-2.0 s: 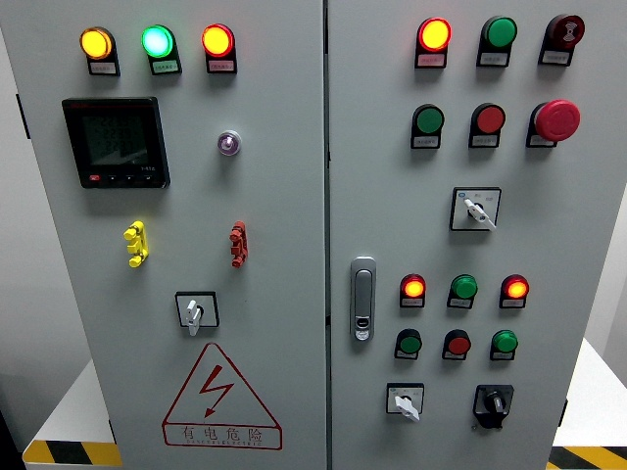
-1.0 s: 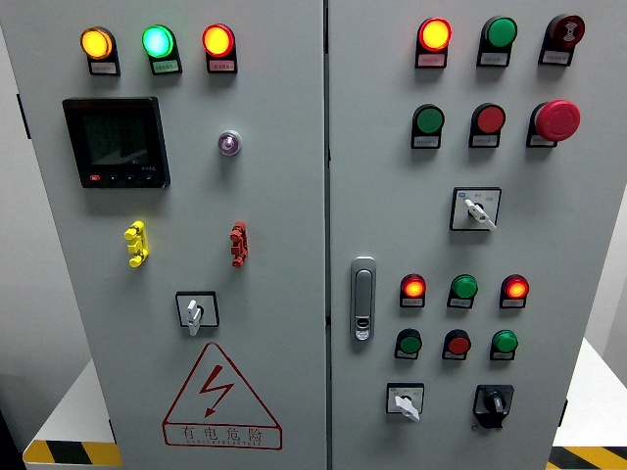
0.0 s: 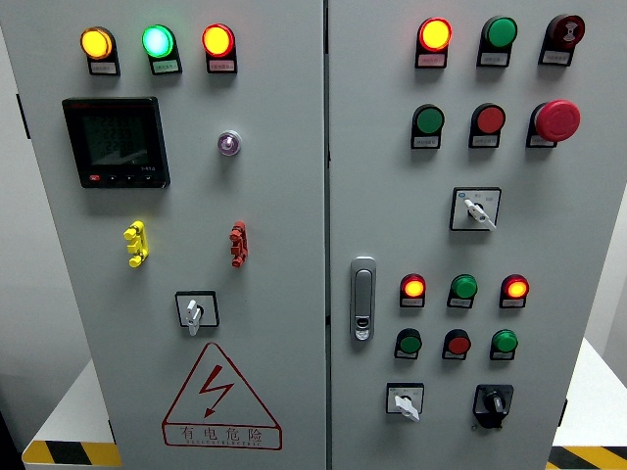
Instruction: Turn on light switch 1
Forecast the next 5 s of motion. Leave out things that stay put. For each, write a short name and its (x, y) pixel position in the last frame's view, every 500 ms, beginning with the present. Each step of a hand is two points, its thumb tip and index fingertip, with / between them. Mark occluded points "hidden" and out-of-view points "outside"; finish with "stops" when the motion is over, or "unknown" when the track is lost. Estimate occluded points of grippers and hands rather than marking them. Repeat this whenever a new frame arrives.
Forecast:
left robot hand: outside outside outside (206, 453)/(201, 447) (206, 412)/(203, 400) (206, 384)/(198, 377) (201, 362)/(190, 364) (196, 345)/(184, 350) (195, 333)/(182, 337) (198, 322)/(182, 327) (201, 316)/(184, 322)

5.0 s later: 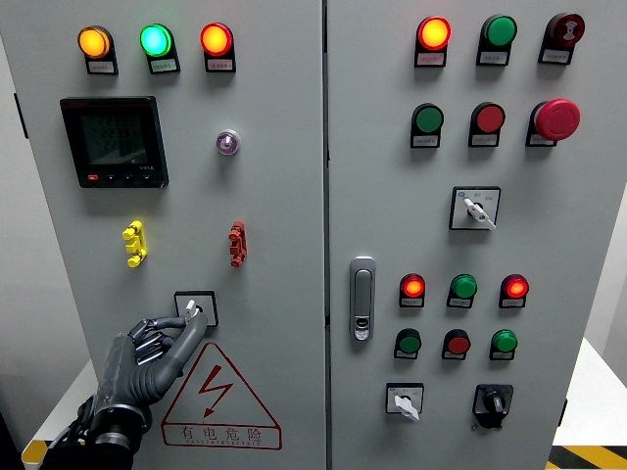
left robot hand: (201, 316)/(184, 322) (203, 315)/(185, 323) (201, 312)/(185, 321) (201, 311)/(185, 323) (202, 309)/(186, 322) (201, 308)/(185, 322) (198, 307)/(185, 322) (197, 306)/(186, 322) (197, 306)/(186, 322) (196, 306)/(186, 321) (191, 305)/(184, 321)

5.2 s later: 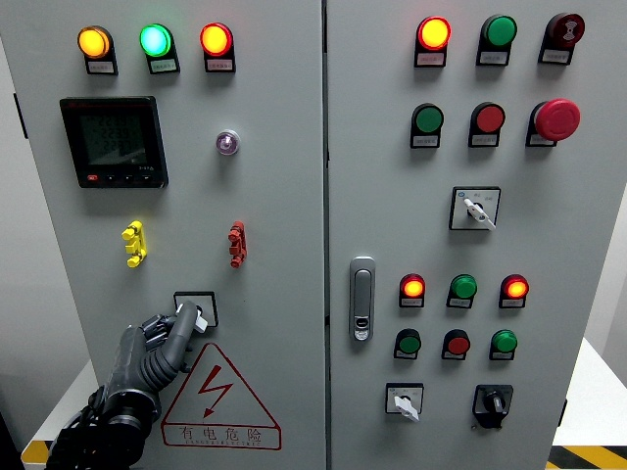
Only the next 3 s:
left robot hand: (189, 305)/(183, 321) (189, 305)/(183, 321) (198, 306)/(185, 322) (208, 314)/(187, 331) (202, 340)/(189, 352) outside outside

